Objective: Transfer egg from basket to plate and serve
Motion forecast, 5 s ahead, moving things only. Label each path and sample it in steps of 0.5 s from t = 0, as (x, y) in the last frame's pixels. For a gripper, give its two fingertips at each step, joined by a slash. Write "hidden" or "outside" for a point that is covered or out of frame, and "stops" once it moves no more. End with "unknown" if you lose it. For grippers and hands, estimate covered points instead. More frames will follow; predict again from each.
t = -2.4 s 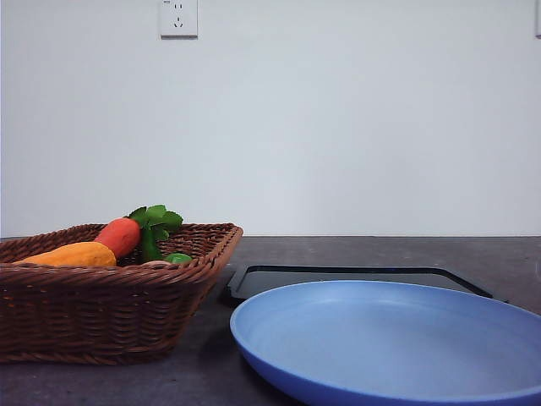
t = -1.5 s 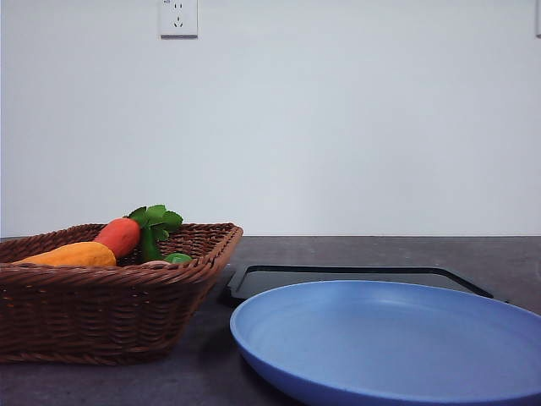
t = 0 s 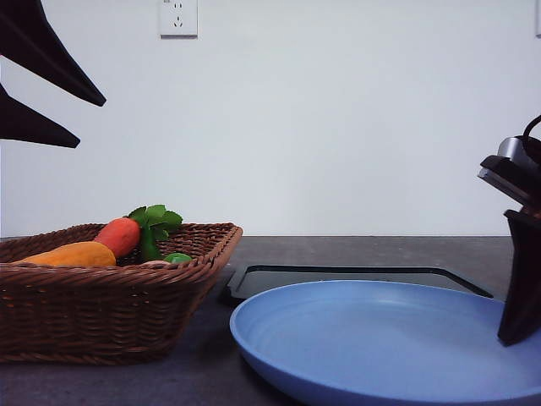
blue plate: (397, 345) (410, 281) (427, 218) (437, 199) (443, 187) (444, 188) (414, 207) (388, 215) (377, 224) (384, 240) (394, 250)
brown egg: (156, 281) (156, 281) (155, 281) (149, 282) (144, 277) (140, 263) (229, 106) (308, 135) (350, 195) (376, 210) (440, 231)
robot's left gripper: (84, 131)/(102, 101) (87, 140)/(113, 97) (124, 223)/(162, 194) (133, 310)/(174, 288) (140, 309)/(171, 293) (145, 298)/(172, 284) (237, 113)/(258, 87) (333, 121)/(363, 104) (372, 216)/(411, 208) (357, 217)/(416, 205) (286, 99)/(333, 68)
robot's right gripper: (512, 358)/(514, 359) (510, 305)/(510, 305) outside outside outside outside (534, 207)/(534, 207) (483, 230)/(483, 230) (483, 233)/(483, 233) (496, 252)/(496, 252) (494, 258)/(494, 258)

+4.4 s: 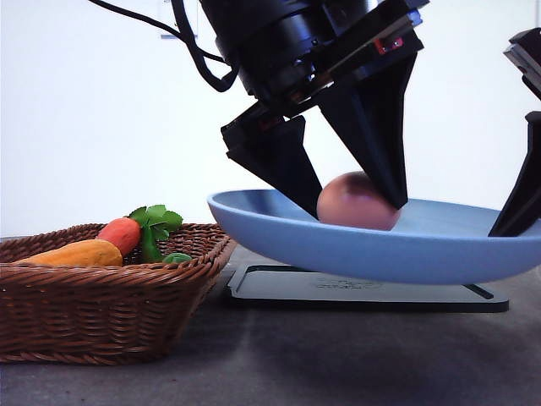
blue plate: (380, 238) (398, 248) (380, 260) (362, 271) stops
brown egg: (358, 206) (445, 228) (422, 241) (399, 255) (390, 256) (393, 257) stops
robot's left gripper: (362, 219)/(422, 207) (305, 118)/(354, 90) (223, 36)/(262, 1) (213, 38)/(251, 4) (216, 35)/(251, 5) (174, 56)/(174, 56) (100, 82)/(100, 82) (50, 106)/(50, 106) (24, 68)/(24, 68) outside outside
robot's right gripper: (494, 247)/(494, 247) (501, 260)/(501, 260) (442, 264)/(442, 264) (426, 282)/(444, 295) (440, 260)/(454, 271) (462, 156)/(462, 156) (486, 107)/(486, 107) (486, 146)/(486, 146) stops

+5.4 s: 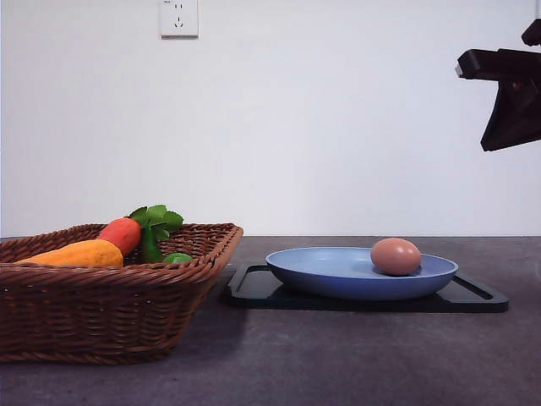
robot's right gripper: (486, 146)/(486, 146) (486, 144)/(486, 144) outside outside outside stops

